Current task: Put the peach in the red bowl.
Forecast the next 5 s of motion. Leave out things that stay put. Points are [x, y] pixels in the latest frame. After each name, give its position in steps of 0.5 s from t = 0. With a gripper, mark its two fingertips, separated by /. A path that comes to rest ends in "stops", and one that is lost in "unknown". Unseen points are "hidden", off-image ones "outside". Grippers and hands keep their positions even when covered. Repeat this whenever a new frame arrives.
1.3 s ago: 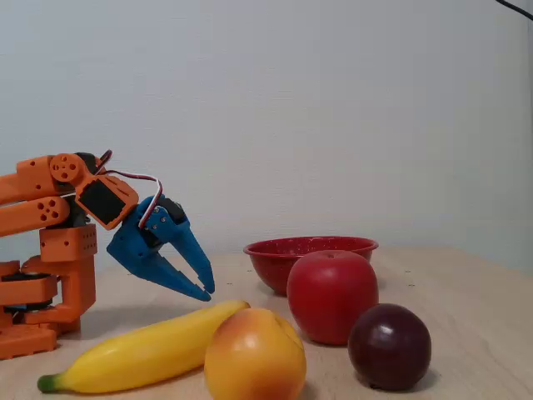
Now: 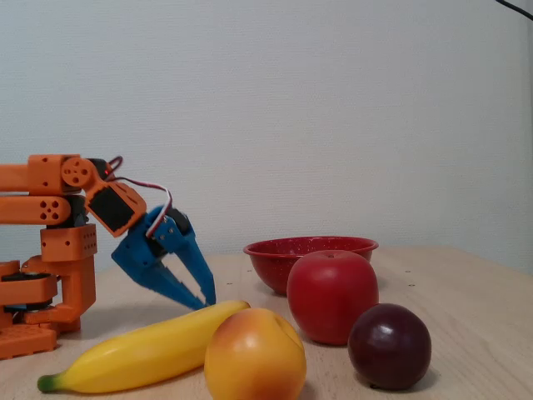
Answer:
yellow-orange peach: [255, 358] [255, 358] [255, 358] [255, 358] [255, 358] [255, 358] [255, 358] [261, 358] [265, 358] [263, 334] [277, 214]
blue two-finger gripper: [209, 312]/[213, 304] [229, 278]/[236, 271] [242, 258]/[258, 252] [194, 302]/[283, 283] [160, 347]/[309, 314] [189, 368]/[336, 322] [196, 388]/[339, 340] [202, 396]/[345, 346] [208, 398]/[348, 351] [212, 377]/[337, 340] [233, 261]/[346, 217]

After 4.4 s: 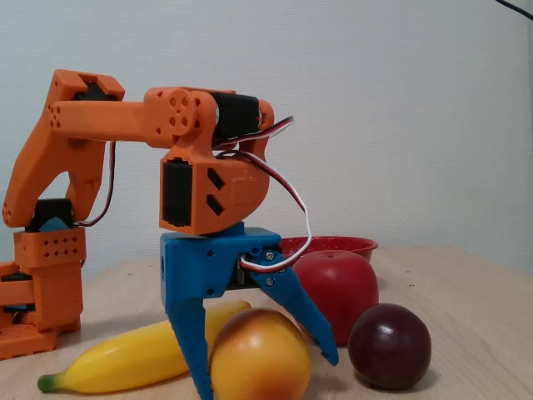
yellow-orange peach: [260, 358] [274, 238] [299, 117] [294, 116] [300, 197] [302, 250] [292, 261] stops
blue two-finger gripper: [208, 398]/[335, 364] [229, 284]/[344, 242] [267, 162]/[358, 112] [280, 149]/[325, 109] [282, 220]/[326, 196] [283, 235]/[336, 205] [266, 169]/[293, 154] [219, 181]/[228, 173] [203, 224]/[210, 217] [197, 268]/[203, 262] [191, 312]/[197, 307]

